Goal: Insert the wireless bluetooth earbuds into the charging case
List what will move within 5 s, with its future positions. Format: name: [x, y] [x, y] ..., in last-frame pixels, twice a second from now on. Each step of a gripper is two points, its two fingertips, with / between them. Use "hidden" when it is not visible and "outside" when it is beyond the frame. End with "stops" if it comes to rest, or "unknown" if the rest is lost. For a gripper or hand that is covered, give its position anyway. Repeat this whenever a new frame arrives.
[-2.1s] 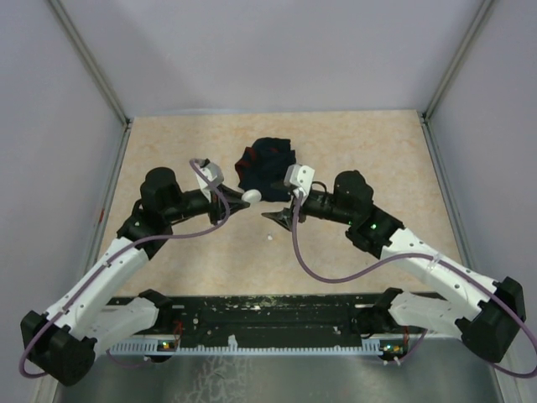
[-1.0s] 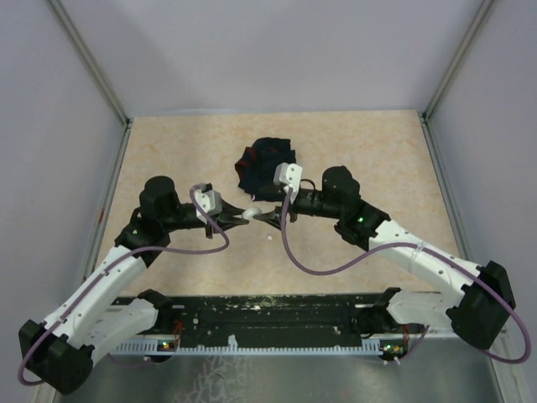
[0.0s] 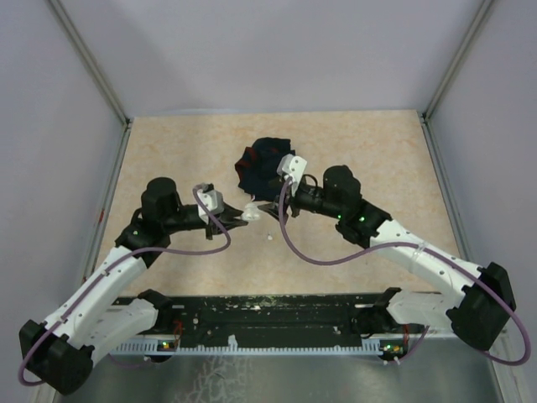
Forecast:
white round charging case: [251, 212] [238, 194] [232, 188] [229, 187] [229, 187] [229, 187] [230, 188] [230, 188] [231, 188] [229, 186] [231, 180]
white earbud: hidden hidden [315, 198] [315, 198] [315, 198] hidden [314, 205] hidden hidden hidden [265, 166]
robot's left gripper: [247, 217]/[248, 221] [233, 197]/[235, 200] [228, 194]/[230, 197] [226, 193]/[229, 196] [226, 194]/[229, 197] [226, 194]/[229, 197] [227, 195]/[229, 197] [227, 195]/[229, 198] [227, 195]/[230, 198] [227, 193]/[230, 195] [230, 191]/[233, 194]
robot's right gripper: [259, 205]/[268, 184] [294, 185]/[311, 172] [312, 188]/[325, 181] [308, 194]/[319, 189] [307, 202]/[317, 197] [303, 209]/[313, 203] [306, 205]/[315, 200] [307, 207]/[313, 202] [308, 205]/[311, 203] [302, 198]/[305, 196] [274, 175]/[277, 173]

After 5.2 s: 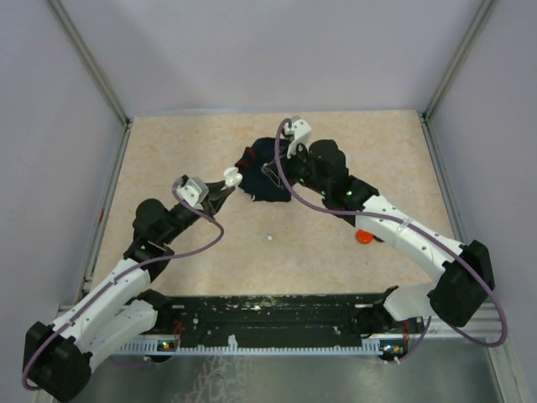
white round charging case: [232, 176] [234, 177] [233, 180] [232, 181] [232, 182] [232, 183] [234, 184] [236, 186] [237, 187] [237, 188] [240, 190]
white earbud: [265, 166] [245, 173] [236, 178] [235, 179] [234, 182] [233, 183] [235, 185] [237, 187] [238, 189] [238, 191] [241, 192]
robot's left gripper: [231, 183]/[234, 186] [234, 185]/[236, 188] [232, 187]/[235, 190] [232, 187]/[235, 190] [233, 188]/[236, 192] [233, 189]/[236, 193] [235, 190]/[237, 194] [235, 191]/[238, 195] stops
robot's right gripper: [263, 169]/[266, 167] [239, 175]/[241, 173] [237, 177]/[239, 175] [234, 179]/[237, 176] [233, 183]/[235, 181] [230, 186]/[236, 180] [234, 188]/[243, 179] [234, 189]/[247, 176] [238, 190]/[253, 179] [239, 187]/[256, 178] [239, 186]/[257, 177]

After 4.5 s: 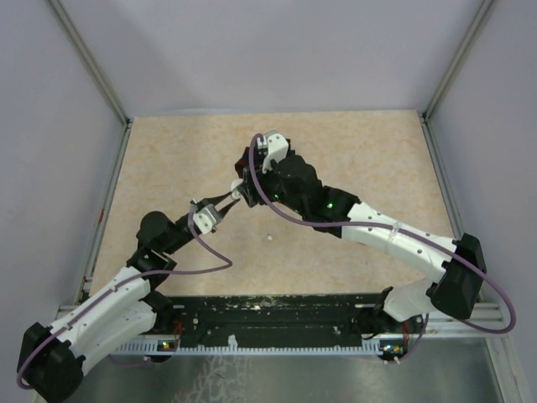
white round charging case: [237, 188] [241, 190] [244, 192] [239, 184] [225, 176] [216, 174] stops
white earbud: [238, 191] [242, 192] [245, 194] [240, 186] [227, 178] [219, 175] stops
robot's left gripper: [237, 194]/[239, 197] [238, 193]/[240, 197] [241, 196]/[244, 200] [239, 193]/[242, 196] [222, 182]/[225, 184] [215, 180]/[218, 182] stops
robot's right gripper: [239, 187]/[256, 177] [239, 186]/[258, 177] [251, 177]/[269, 166] [262, 193]/[277, 179] [271, 226]/[283, 215] [267, 231]/[278, 220] [265, 228]/[276, 217] [273, 233]/[284, 221] [275, 235]/[287, 224] [274, 240]/[287, 230] [263, 235]/[279, 224]

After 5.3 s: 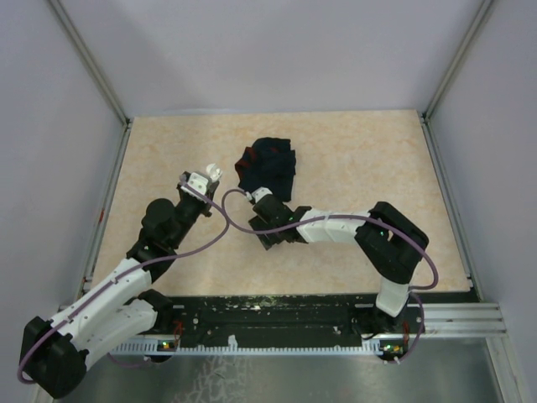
white round charging case: [214, 172] [214, 172] [214, 172] [214, 172] [215, 173] [222, 175] [228, 177] [236, 184] stops
white earbud: [216, 173] [216, 173] [216, 173] [216, 173] [218, 173] [224, 176] [230, 178] hidden hidden hidden hidden
robot's left gripper: [213, 179]/[216, 180] [213, 179]/[216, 180] [213, 179]/[216, 180] [213, 179]/[216, 180] [213, 179]/[216, 180] [214, 178]/[218, 180] [226, 183]/[229, 186] [237, 190]/[239, 194] stops
robot's right gripper: [265, 241]/[281, 230] [266, 242]/[280, 231] [267, 241]/[274, 234] [266, 240]/[272, 235] [267, 239]/[270, 236] [262, 210]/[266, 208] [256, 184]/[260, 182] [239, 182]/[242, 178] [232, 185]/[236, 182] [232, 189]/[235, 185] [233, 190]/[236, 186]

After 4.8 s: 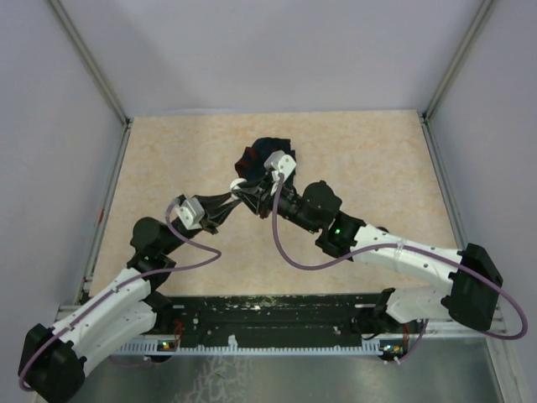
white round charging case: [237, 187] [238, 187] [238, 188] [240, 189] [250, 198] [255, 207] [259, 212] [262, 208] [267, 209] [277, 220] [286, 231]
white earbud: hidden hidden hidden [241, 192] [251, 200] hidden hidden hidden hidden hidden hidden
white earbud: [234, 191] [235, 191] [236, 192] [238, 194] [249, 203] hidden hidden hidden hidden hidden hidden
robot's left gripper: [237, 194]/[240, 197] [238, 194]/[240, 197] [238, 194]/[240, 198] [239, 196]/[242, 199] [247, 202]/[248, 206] [255, 215]/[255, 219] [256, 215]/[257, 219] [257, 207]/[258, 210] [264, 211]/[266, 213] [292, 240]/[293, 240] [286, 237]/[299, 238]
robot's right gripper: [233, 190]/[236, 186] [233, 191]/[236, 188] [230, 196]/[236, 188] [232, 197]/[240, 187] [243, 186]/[254, 167] [253, 212]/[255, 194] [256, 223]/[255, 207] [266, 209]/[272, 192] [305, 206]/[321, 195] [317, 209]/[336, 201] [319, 211]/[338, 203]

